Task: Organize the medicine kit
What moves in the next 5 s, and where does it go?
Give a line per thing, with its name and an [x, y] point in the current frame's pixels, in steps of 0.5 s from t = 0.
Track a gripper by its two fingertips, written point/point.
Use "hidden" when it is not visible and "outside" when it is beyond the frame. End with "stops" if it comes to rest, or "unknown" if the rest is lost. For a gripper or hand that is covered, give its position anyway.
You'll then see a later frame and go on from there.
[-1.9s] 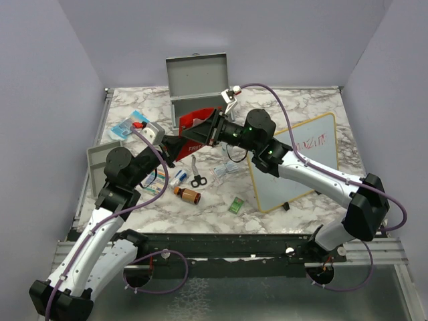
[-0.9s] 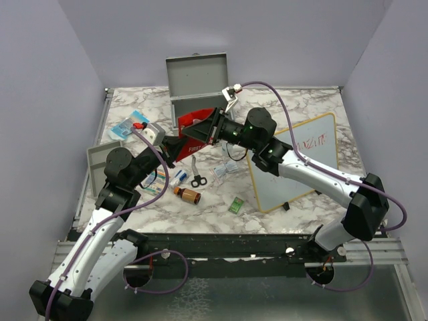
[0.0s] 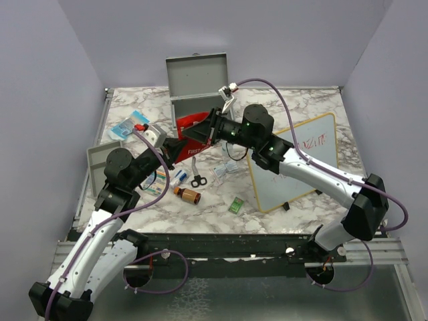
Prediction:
red first aid pouch: [194, 134] [196, 141] [197, 141] [199, 144] [202, 148] [203, 149] [203, 150] [204, 152] stops
robot's left gripper: [187, 139]/[187, 139] [191, 143]/[191, 143] [189, 142]/[189, 142] [190, 145]/[190, 145] [193, 148]/[193, 148] [194, 149]/[194, 149] stops
robot's right gripper: [183, 131]/[183, 131] [200, 133]/[200, 133] [203, 132]/[205, 131] [202, 136]/[204, 130] [198, 143]/[200, 137] [197, 145]/[199, 139] [197, 147]/[198, 143] [198, 150]/[199, 145] [199, 152]/[200, 147] [200, 151]/[200, 151] [200, 152]/[200, 152]

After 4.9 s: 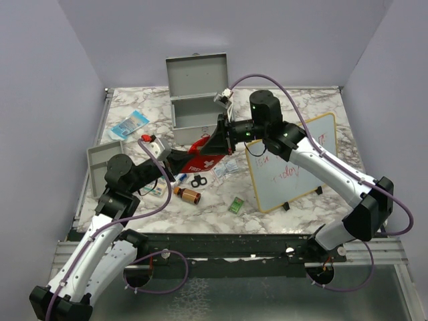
red first aid pouch: [204, 154] [205, 153] [196, 155] [193, 156] [192, 158] [193, 159] [193, 157] [192, 152] [193, 151] [199, 150] [203, 145]
robot's left gripper: [195, 153]/[195, 153] [192, 148]/[193, 149] [187, 146]/[195, 155] [181, 133]/[191, 137] [192, 128]/[201, 133] [202, 135]/[205, 136] [199, 135]/[199, 135] [195, 130]/[195, 130] [194, 130]/[194, 130] [192, 127]/[192, 127] [192, 126]/[192, 126]
robot's right gripper: [200, 152]/[200, 152] [196, 143]/[196, 143] [195, 141]/[195, 141] [197, 143]/[197, 143] [198, 147]/[198, 147] [199, 149]/[199, 149] [198, 149]/[198, 149] [195, 144]/[195, 144] [196, 144]/[196, 144] [196, 143]/[196, 143] [201, 142]/[201, 142]

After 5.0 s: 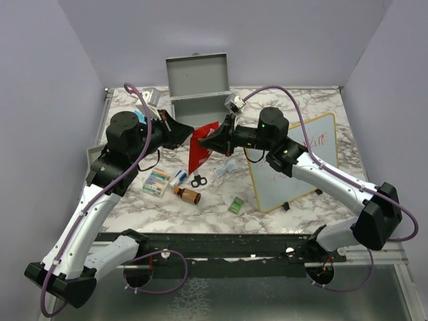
red first aid pouch: [203, 145] [203, 149] [200, 157] [201, 158] [202, 159] [201, 159] [199, 159] [201, 162] [197, 157] [199, 154] [202, 151]
robot's left gripper: [192, 127]/[192, 127] [184, 120]/[194, 124] [192, 132]/[201, 142] [202, 139]/[208, 145] [204, 141]/[208, 143] [202, 138]/[209, 142] [204, 136]/[209, 138] [205, 139]/[205, 139] [201, 137]/[201, 137] [198, 132]/[198, 132] [193, 127]/[196, 128]
robot's right gripper: [201, 142]/[201, 142] [205, 144]/[205, 144] [204, 148]/[204, 148] [205, 150]/[205, 150] [205, 150]/[205, 150] [205, 150]/[205, 150] [204, 151]/[204, 151] [204, 150]/[204, 150] [203, 151]/[203, 151] [203, 146]/[203, 145] [204, 143]/[204, 143]

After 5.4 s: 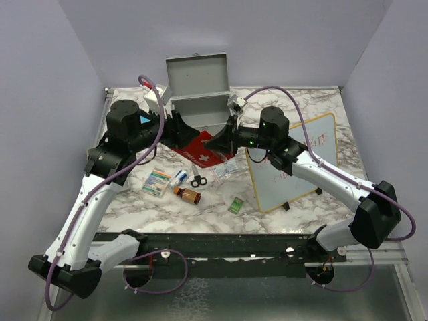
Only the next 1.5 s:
red first aid pouch: [203, 149] [202, 154] [198, 153] [194, 152]
robot's left gripper: [189, 127]/[199, 132] [194, 134]/[204, 143] [200, 139]/[203, 142] [200, 137]/[200, 137]

